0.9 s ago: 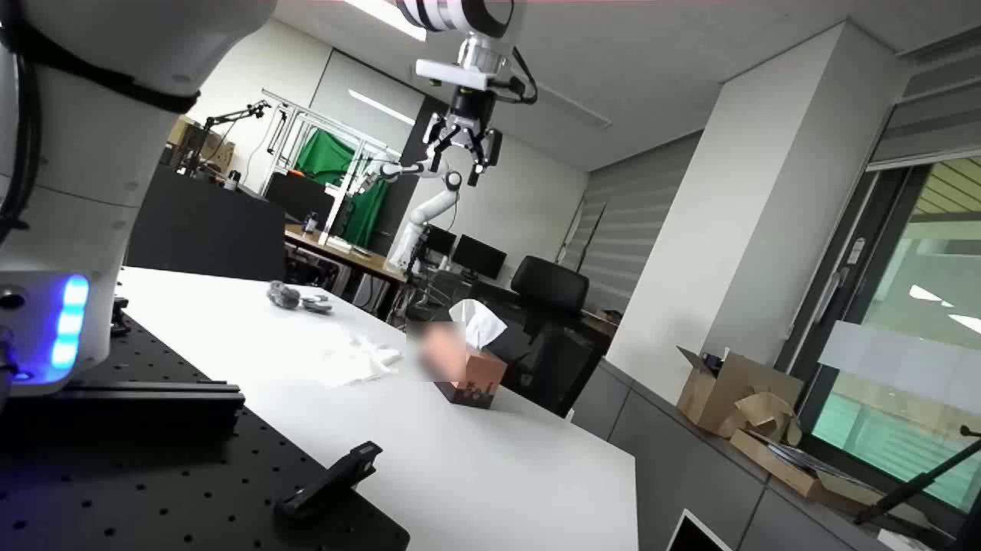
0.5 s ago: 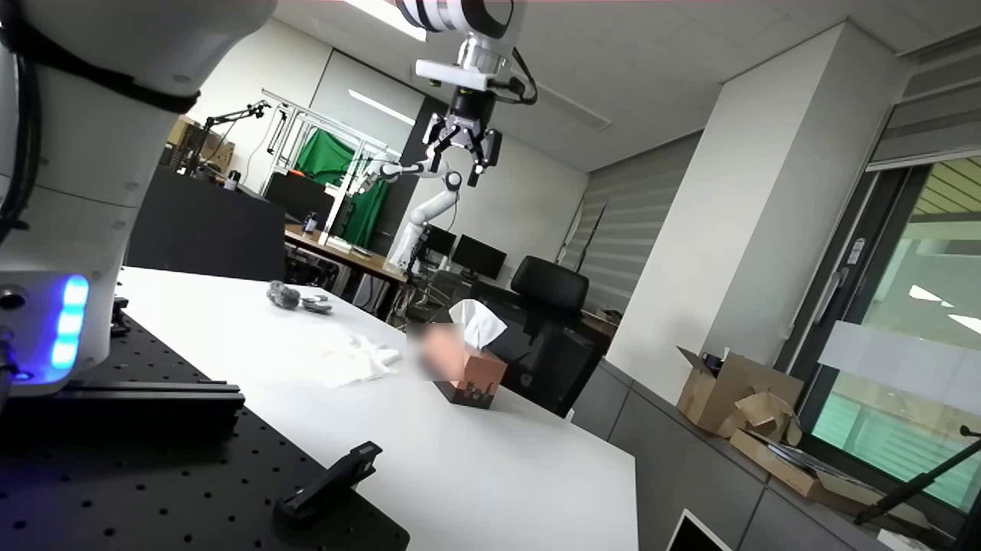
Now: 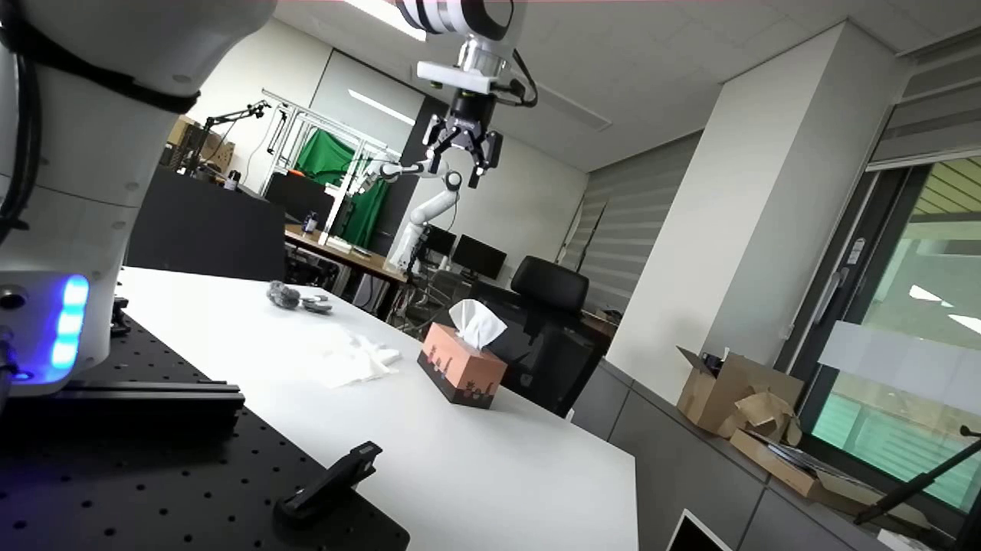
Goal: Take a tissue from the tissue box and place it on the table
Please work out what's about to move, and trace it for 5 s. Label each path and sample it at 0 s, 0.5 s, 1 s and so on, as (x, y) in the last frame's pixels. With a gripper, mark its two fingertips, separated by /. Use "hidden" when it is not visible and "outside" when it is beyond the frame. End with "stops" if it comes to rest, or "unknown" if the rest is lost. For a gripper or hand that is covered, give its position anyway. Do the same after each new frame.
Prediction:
gripper: (472, 186)/(435, 174) (499, 246)/(457, 233) (543, 302)/(505, 300) (550, 307)/(513, 305) (550, 307)/(513, 305) (526, 311)/(492, 307) (507, 333)/(476, 330) (491, 331)/(466, 331) (488, 327)/(477, 328) (483, 319)/(483, 319) (482, 279)/(481, 279)

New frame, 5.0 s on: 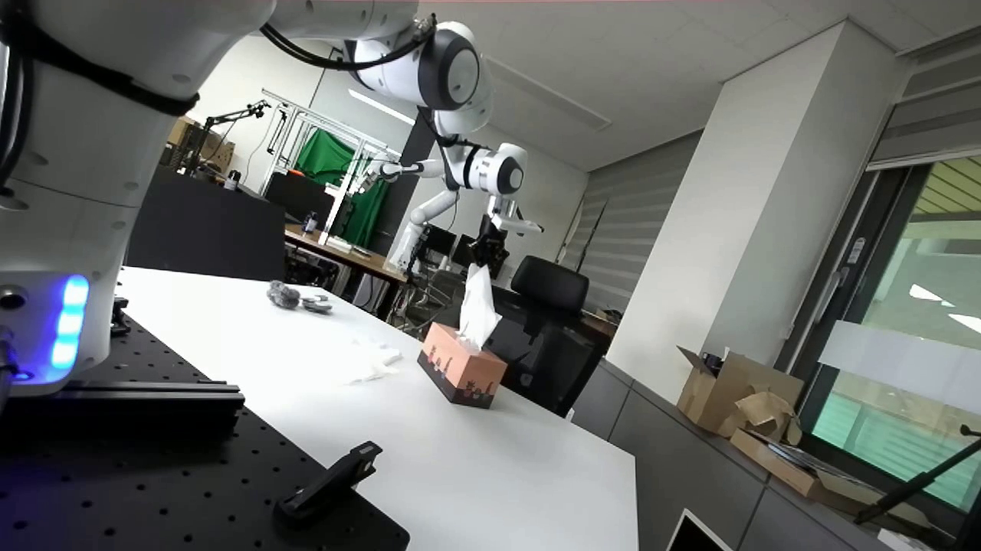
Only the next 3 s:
white tissue: (478, 306) (439, 307) (401, 308) (358, 314) (322, 326) (327, 351) (331, 359)
gripper: (482, 279)/(481, 279) (467, 234)/(466, 234) (430, 244)/(429, 244) (379, 282)/(379, 281) (337, 301)/(337, 301) (331, 327)/(326, 323) (351, 326)/(324, 320)

